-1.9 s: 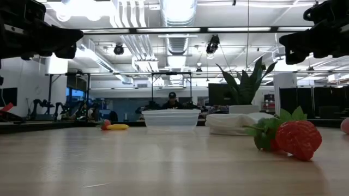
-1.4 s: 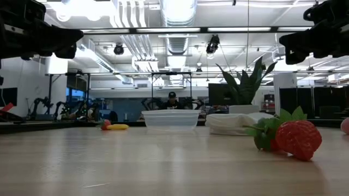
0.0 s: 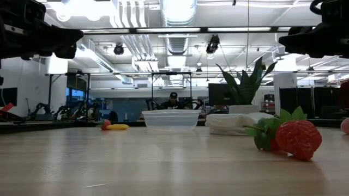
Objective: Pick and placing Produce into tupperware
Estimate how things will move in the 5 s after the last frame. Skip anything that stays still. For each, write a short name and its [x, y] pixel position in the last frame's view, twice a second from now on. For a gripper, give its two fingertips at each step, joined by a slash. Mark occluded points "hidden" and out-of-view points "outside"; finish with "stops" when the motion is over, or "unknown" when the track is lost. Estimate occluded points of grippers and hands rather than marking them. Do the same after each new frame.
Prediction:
robot's left gripper: [82, 44]/[82, 44] [83, 39]/[83, 39] outside [94, 17]/[94, 17] [110, 45]/[110, 45] [108, 65]/[108, 65] [120, 88]/[120, 88] [120, 111]/[120, 111] [117, 113]/[117, 113] [116, 115]/[114, 115] [118, 117]/[116, 118]
robot's right gripper: [280, 41]/[280, 41] [280, 32]/[280, 32] [278, 31]/[278, 31] [266, 50]/[266, 50] [252, 48]/[252, 48] [240, 49]/[240, 49] [239, 54]/[239, 54] stops

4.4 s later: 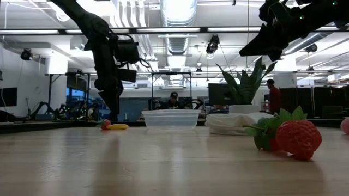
yellow toy corn: [117, 127] [117, 127] [117, 127] [118, 127] [118, 126] [122, 110] [140, 89] [162, 88] [174, 105] [172, 108] [172, 108]
robot's left gripper: [117, 114]/[115, 114] [117, 115]/[115, 116] [116, 127]/[114, 129] [117, 124]/[117, 125] [117, 124]/[116, 124] [115, 111]/[115, 111] [142, 77]/[142, 77] [162, 86]/[162, 86] [170, 107]/[170, 107] stops

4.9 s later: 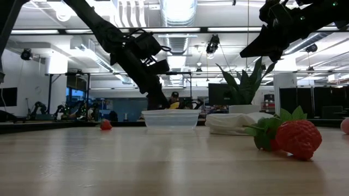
yellow toy corn: [172, 108] [172, 108] [171, 109] [168, 117] [166, 124] stops
robot's left gripper: [168, 106]/[168, 106] [168, 106]/[168, 107] [167, 108]/[167, 108] [167, 108]/[167, 108] [168, 97]/[169, 97] [167, 47]/[168, 46] [144, 38]/[145, 36] [137, 41]/[137, 39] [133, 52]/[133, 51] stops
robot's right gripper: [240, 56]/[240, 56] [240, 56]/[240, 56] [240, 56]/[240, 56] [240, 56]/[240, 56] [242, 58]/[242, 58] [258, 60]/[258, 60] [332, 80]/[332, 80] outside [344, 111]/outside [348, 129]/outside outside

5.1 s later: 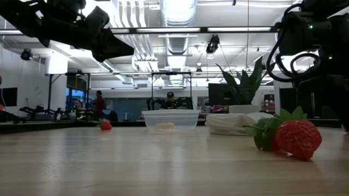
pink toy peach: [348, 126] [348, 125] [324, 101] [273, 48] [232, 7] hidden hidden [193, 44] [183, 61] [172, 81] [175, 96]
robot's right gripper: outside outside [321, 102]/[328, 106] [251, 39]/[251, 49] outside/[221, 3] outside outside [185, 33]/[187, 40] [185, 66]/[189, 69] [169, 84]/[173, 86] [173, 105]/[177, 105]

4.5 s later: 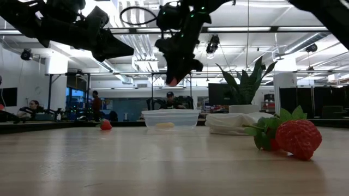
pink toy peach: [172, 81] [175, 96] [177, 111] [179, 122] stops
robot's left gripper: [133, 53]/[133, 51] [132, 54]/[132, 52] [132, 54]/[132, 52] [132, 54]/[132, 52] [132, 54]/[132, 52] [132, 54]/[132, 52] [112, 95]/[115, 94] [95, 106]/[100, 106] [96, 117]/[105, 119] [99, 120]/[112, 122] [100, 125]/[112, 128]
robot's right gripper: [169, 84]/[173, 86] [173, 105]/[177, 105] [178, 112]/[182, 112] [176, 106]/[184, 107] [180, 78]/[188, 81] [189, 49]/[194, 57] [205, 44]/[207, 54] [215, 51]/[216, 60] [224, 56]/[223, 65] stops

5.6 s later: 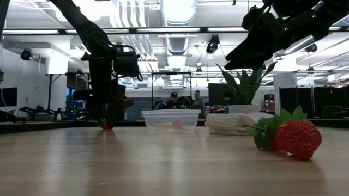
red toy strawberry: [106, 125] [110, 113] [130, 68] [149, 26] [158, 12] [166, 7] [170, 9] [171, 8] [173, 3] stops
robot's left gripper: [103, 125]/[109, 127] [106, 111]/[111, 112] [130, 70]/[134, 68] [150, 30]/[150, 23] [162, 13]/[159, 5] [170, 10]/[165, 0] [173, 13]/[169, 4] [173, 12]/[169, 3] [177, 2]/outside [178, 5]/outside [178, 5]/outside
robot's right gripper: [226, 60]/[224, 68] [226, 59]/[224, 68] [224, 48]/[221, 56] [228, 21]/[223, 28] [227, 4]/[221, 13] [200, 7]/[197, 11] [179, 5]/[180, 4] [174, 3]/[176, 2] [174, 6]/[176, 5] [173, 0]/outside [173, 2]/[174, 1]

